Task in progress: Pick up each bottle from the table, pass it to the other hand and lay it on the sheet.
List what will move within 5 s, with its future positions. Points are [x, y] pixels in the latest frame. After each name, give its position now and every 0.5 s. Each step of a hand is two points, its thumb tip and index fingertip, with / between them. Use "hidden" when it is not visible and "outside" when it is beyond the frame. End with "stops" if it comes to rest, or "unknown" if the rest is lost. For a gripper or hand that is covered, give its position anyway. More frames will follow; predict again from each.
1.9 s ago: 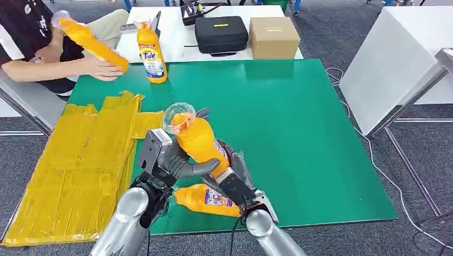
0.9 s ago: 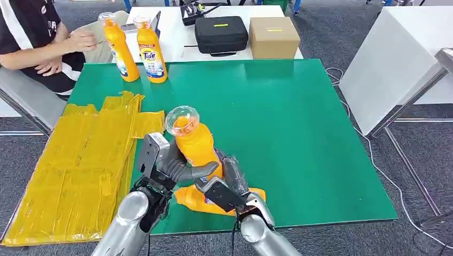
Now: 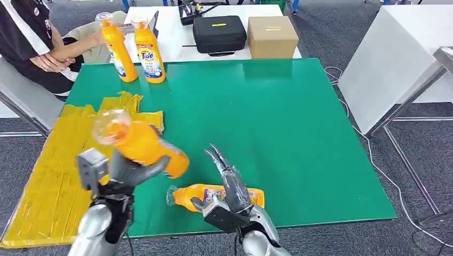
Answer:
orange detergent bottle: [142, 144] [48, 179] [22, 199] [64, 189] [119, 172] [148, 162] [125, 171] [98, 187] [90, 192] [89, 193] [128, 186]
left robot hand: [168, 158]/[154, 129] [78, 181]/[54, 159] [59, 197]/[24, 180] [92, 191]/[68, 170] [134, 181]/[127, 154] [156, 176]/[158, 144] [136, 184]/[137, 151] [115, 196]/[110, 163] [117, 196]/[99, 159] [120, 197]/[100, 162] [150, 187]/[131, 149]
right robot hand: [193, 200]/[206, 150] [190, 205]/[202, 152] [187, 208]/[199, 156] [190, 210]/[203, 157] [195, 211]/[208, 158] [197, 213]/[209, 160] [187, 220]/[195, 167] [176, 229]/[179, 175] [176, 231]/[178, 178] [176, 231]/[178, 178] [203, 218]/[212, 169]
human hand on the left: [118, 25]/[130, 30] [125, 24]/[136, 30] [126, 22]/[137, 28] [126, 22]/[137, 28] [126, 21]/[137, 28] [122, 22]/[132, 29] [116, 24]/[125, 31] [115, 26]/[125, 32] [115, 30]/[125, 35] [115, 33]/[125, 37] [118, 34]/[128, 38]
human hand on the right: [47, 55]/[33, 59] [63, 50]/[51, 59] [63, 51]/[49, 58] [61, 51]/[48, 58] [61, 50]/[49, 59] [58, 51]/[47, 59] [55, 52]/[45, 59] [56, 54]/[46, 61] [57, 59]/[47, 67] [60, 59]/[52, 68] [63, 58]/[55, 66]

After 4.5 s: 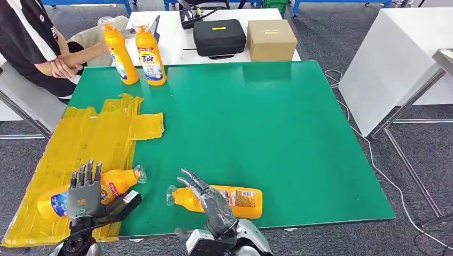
orange detergent bottle: [89, 193] [128, 186] [141, 189] [140, 191] [139, 192] [135, 188] [131, 181] [132, 177] [119, 163] [98, 142] [86, 115]
orange detergent bottle: [217, 201] [220, 200] [218, 200] [218, 201] [218, 200] [212, 194] [204, 185] [207, 182] [213, 173] [221, 160] [221, 155]
left robot hand: [120, 197]/[100, 162] [150, 187]/[131, 149] [137, 171]/[88, 119] [129, 173]/[67, 126] [128, 169]/[65, 127] [116, 177]/[50, 141] [109, 191]/[40, 157] [114, 201]/[47, 161] [122, 200]/[64, 155] [131, 192]/[89, 143] [147, 194]/[119, 141]
right robot hand: [176, 231]/[178, 178] [203, 218]/[212, 169] [217, 212]/[230, 166] [232, 217]/[240, 174] [234, 219]/[232, 177] [218, 210]/[211, 171] [205, 200]/[197, 164] [207, 196]/[202, 167] [211, 189]/[214, 162] [216, 180]/[232, 152] [215, 177]/[237, 149]
human hand on the left: [115, 33]/[125, 37] [118, 34]/[128, 38] [115, 30]/[126, 35] [115, 30]/[126, 35] [115, 30]/[126, 35] [114, 32]/[125, 36] [109, 52]/[118, 59] [104, 97]/[106, 110] [97, 116]/[95, 133] [90, 116]/[86, 137] [86, 106]/[84, 126]
human hand on the right: [60, 59]/[52, 68] [63, 58]/[55, 66] [60, 57]/[51, 65] [60, 57]/[52, 65] [60, 57]/[52, 65] [59, 59]/[50, 67] [57, 65]/[49, 73] [58, 70]/[52, 79] [58, 74]/[53, 83] stops

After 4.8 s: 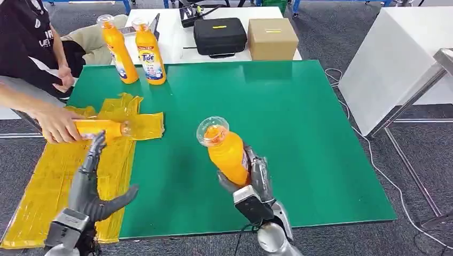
orange detergent bottle: [85, 129] [87, 93] [90, 57] stops
orange detergent bottle: [226, 152] [213, 159] [201, 165] [221, 163] [208, 171] [205, 167] [204, 158] [204, 149] [200, 148] [196, 147] [193, 147]
left robot hand: [136, 187]/[103, 136] [164, 205]/[142, 149] [192, 223]/[180, 162] [217, 203]/[205, 147] [218, 184]/[209, 132] [216, 179]/[205, 130] [215, 177]/[199, 135] [214, 175]/[194, 139] [213, 172]/[192, 138] [211, 170]/[190, 136] [209, 167]/[190, 134]
right robot hand: [219, 174]/[242, 146] [209, 182]/[229, 153] [199, 191]/[216, 160] [214, 187]/[236, 160] [208, 197]/[220, 159] [205, 192]/[218, 156] [202, 181]/[218, 148] [200, 169]/[219, 140] [195, 170]/[215, 142] [191, 171]/[212, 143] [187, 171]/[209, 144]
human hand on the left: [86, 117]/[80, 139] [87, 90]/[91, 106] [88, 63]/[101, 74] [89, 57]/[102, 67] [87, 39]/[97, 46] [87, 45]/[97, 52] [84, 47]/[92, 55] [81, 50]/[88, 58] stops
human hand on the right: [58, 76]/[54, 86] [59, 68]/[58, 80] [60, 59]/[61, 73] [55, 62]/[52, 77] [44, 67]/[35, 74] [57, 57]/[50, 62] [61, 57]/[55, 61] [66, 56]/[60, 61] [67, 57]/[62, 62] stops

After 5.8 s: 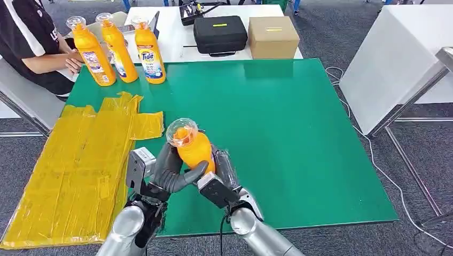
orange detergent bottle: [193, 147] [173, 158] [151, 170] [131, 178] [122, 171] [113, 164] [108, 159] [116, 162] [122, 162] [125, 151] [124, 159]
left robot hand: [207, 163]/[202, 132] [183, 169]/[178, 137] [159, 177]/[151, 147] [139, 183]/[130, 154] [140, 175]/[131, 146] [142, 167]/[132, 137] [143, 163]/[135, 131] [145, 169]/[145, 140] [147, 174]/[154, 145] [147, 168]/[154, 139] [167, 168]/[166, 132]
right robot hand: [188, 172]/[210, 145] [175, 183]/[191, 140] [193, 191]/[199, 142] [225, 193]/[223, 146] [240, 192]/[239, 144] [254, 191]/[256, 141] [264, 190]/[268, 140] [259, 191]/[261, 143] [253, 192]/[255, 145] [247, 195]/[247, 148] [250, 195]/[248, 148]

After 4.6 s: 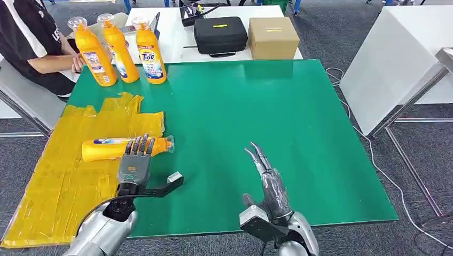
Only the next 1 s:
orange detergent bottle: [125, 149] [124, 162] [124, 156]
left robot hand: [147, 167]/[154, 138] [172, 168]/[169, 131] [183, 185]/[162, 132]
right robot hand: [246, 196]/[246, 149] [251, 194]/[248, 148] [266, 192]/[260, 144]

